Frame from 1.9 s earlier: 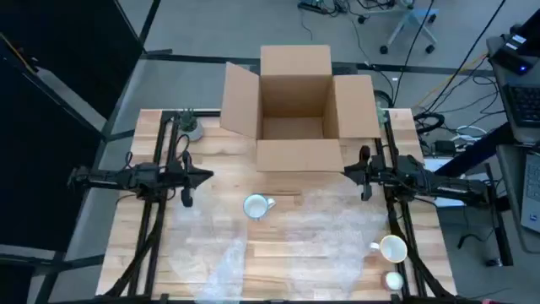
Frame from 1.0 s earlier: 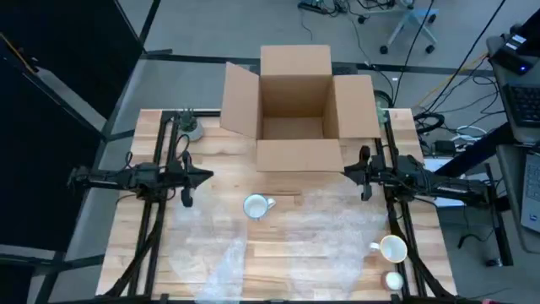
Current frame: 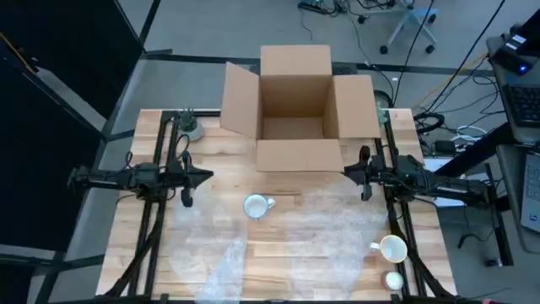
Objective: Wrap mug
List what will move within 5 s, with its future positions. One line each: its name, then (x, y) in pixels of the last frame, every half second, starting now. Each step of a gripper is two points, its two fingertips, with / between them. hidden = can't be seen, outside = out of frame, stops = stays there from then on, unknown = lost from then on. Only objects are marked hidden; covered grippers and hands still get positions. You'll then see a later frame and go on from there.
clear bubble wrap sheet: (208, 241) (208, 241) (208, 241) (208, 241) (208, 238) (207, 224) (202, 208) stops
left gripper: (213, 173)/(213, 175) (208, 166)/(208, 168) (196, 169)/(195, 173) (192, 183)/(188, 192) (199, 194)/(197, 197) (207, 174)/(206, 176) (206, 158)/(204, 160) stops
right gripper: (341, 172)/(341, 174) (341, 172)/(341, 174) (341, 172)/(341, 174) (341, 172)/(341, 174) (341, 172)/(341, 174) (341, 172)/(341, 174) (340, 173)/(340, 175) (333, 176)/(333, 178) (300, 191)/(301, 194) (260, 210)/(261, 213) (227, 224)/(228, 228)

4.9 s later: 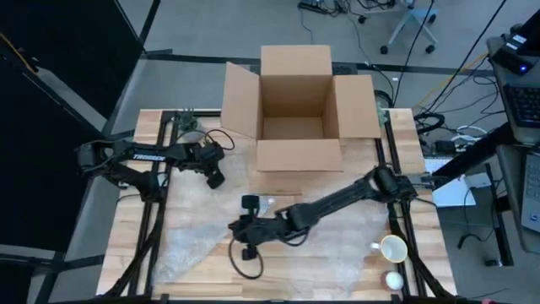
white mug with blue rim: (257, 206) (257, 206) (257, 206) (259, 205) (259, 208) (258, 209) (257, 210) (255, 210) (255, 210) (255, 210) (232, 208)
clear bubble wrap sheet: (202, 208) (202, 208) (202, 208) (203, 208) (206, 215) (206, 217) (206, 218) stops
left gripper: (208, 158)/(206, 160) (208, 158)/(206, 160) (208, 158)/(206, 160) (208, 158)/(206, 160) (208, 158)/(206, 160) (211, 157)/(209, 163) (215, 155)/(212, 166) (219, 153)/(215, 169) (217, 166)/(214, 176) (213, 182)/(212, 185) (205, 178)/(205, 180)
right gripper: (228, 225)/(229, 228) (226, 220)/(227, 226) (224, 216)/(225, 224) (226, 220)/(227, 224) (239, 242)/(241, 245) (246, 238)/(247, 245) (251, 227)/(252, 239) (256, 217)/(256, 233) (256, 215)/(257, 227) (255, 215)/(256, 221) (237, 213)/(237, 218)

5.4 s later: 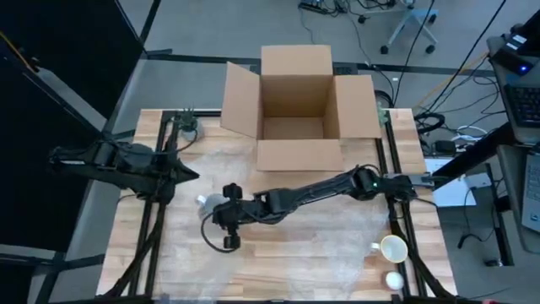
white mug with blue rim: (213, 207) (214, 207) (206, 208) (197, 209) stops
clear bubble wrap sheet: (206, 222) (206, 222) (205, 222) (203, 223) (203, 223) (203, 223) (203, 223) (203, 223) (203, 223) (206, 214) (208, 205)
left gripper: (199, 175)/(199, 177) (200, 174)/(200, 176) (200, 174)/(200, 176) (201, 174)/(201, 176) (209, 185)/(206, 195) (196, 222)/(196, 237) (183, 269)/(184, 282) (186, 284)/(186, 292) (193, 290)/(192, 294) (195, 265)/(195, 269) (197, 241)/(198, 243)
right gripper: (222, 211)/(223, 215) (221, 211)/(222, 215) (215, 208)/(213, 219) (213, 206)/(209, 223) (248, 233)/(247, 247) (258, 240)/(256, 251) (257, 238)/(255, 249) (256, 236)/(253, 248) (256, 234)/(250, 246) (249, 230)/(244, 243) (242, 227)/(238, 241)

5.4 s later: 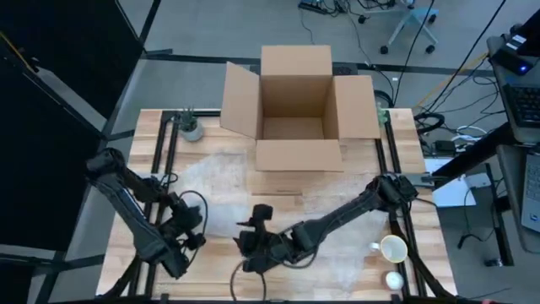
white mug with blue rim: (197, 209) (197, 209) (197, 209) (197, 209) (198, 209) (199, 209) (202, 211) (207, 216) (225, 236) (242, 253) (251, 256)
clear bubble wrap sheet: (210, 198) (211, 198) (211, 197) (211, 198) (211, 197) (211, 196) (211, 197) (213, 201) (228, 219) (242, 234) (251, 237)
left gripper: (198, 221)/(200, 223) (197, 216)/(199, 218) (196, 216)/(198, 219) (186, 203)/(193, 212) (190, 205)/(197, 212) (195, 207)/(200, 212) (199, 210)/(204, 214) (204, 215)/(208, 219) (223, 236)/(225, 240) (240, 253)/(240, 257) (248, 254)/(248, 258)
right gripper: (236, 224)/(234, 239) (215, 207)/(214, 222) (212, 201)/(211, 215) (212, 201)/(211, 215) (213, 201)/(213, 215) (215, 200)/(214, 215) (221, 201)/(220, 215) (232, 203)/(234, 215) (249, 213)/(250, 232) (265, 226)/(264, 249) (273, 244)/(272, 265)

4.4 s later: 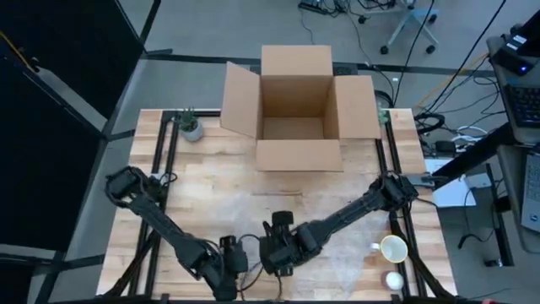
white mug with blue rim: (240, 253) (249, 255) stops
clear bubble wrap sheet: (240, 233) (249, 237) (251, 237) (251, 237) (251, 237) (251, 237) (248, 236) (246, 236) stops
left gripper: (238, 253)/(239, 257) (246, 254)/(247, 258) (249, 254)/(249, 258) (250, 254)/(250, 258) (250, 254)/(250, 258) (251, 254)/(251, 259) (251, 255)/(251, 261) (241, 256)/(241, 262) (225, 257)/(226, 264) (228, 259)/(229, 271) (241, 263)/(241, 267)
right gripper: (263, 222)/(262, 246) (271, 240)/(270, 262) (270, 237)/(269, 259) (267, 234)/(265, 255) (264, 235)/(262, 252) (261, 236)/(258, 251) (257, 236)/(255, 250) stops

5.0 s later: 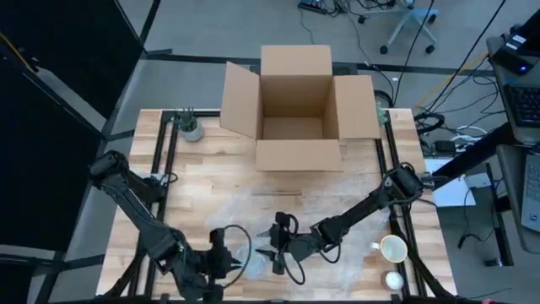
left gripper: (241, 263)/(241, 267) (254, 252)/(254, 255) (256, 252)/(256, 255) (255, 251)/(255, 254) (250, 240)/(250, 244) (246, 227)/(247, 230) (249, 236)/(250, 239) (252, 245)/(252, 247) (253, 250)/(253, 253) stops
right gripper: (256, 236)/(254, 250) (256, 236)/(254, 250) (257, 243)/(256, 258) (255, 246)/(254, 261) (251, 244)/(250, 258) (251, 243)/(250, 258) (253, 240)/(252, 255) (255, 237)/(253, 252) (254, 237)/(253, 252) (253, 239)/(251, 256) (254, 241)/(251, 258)

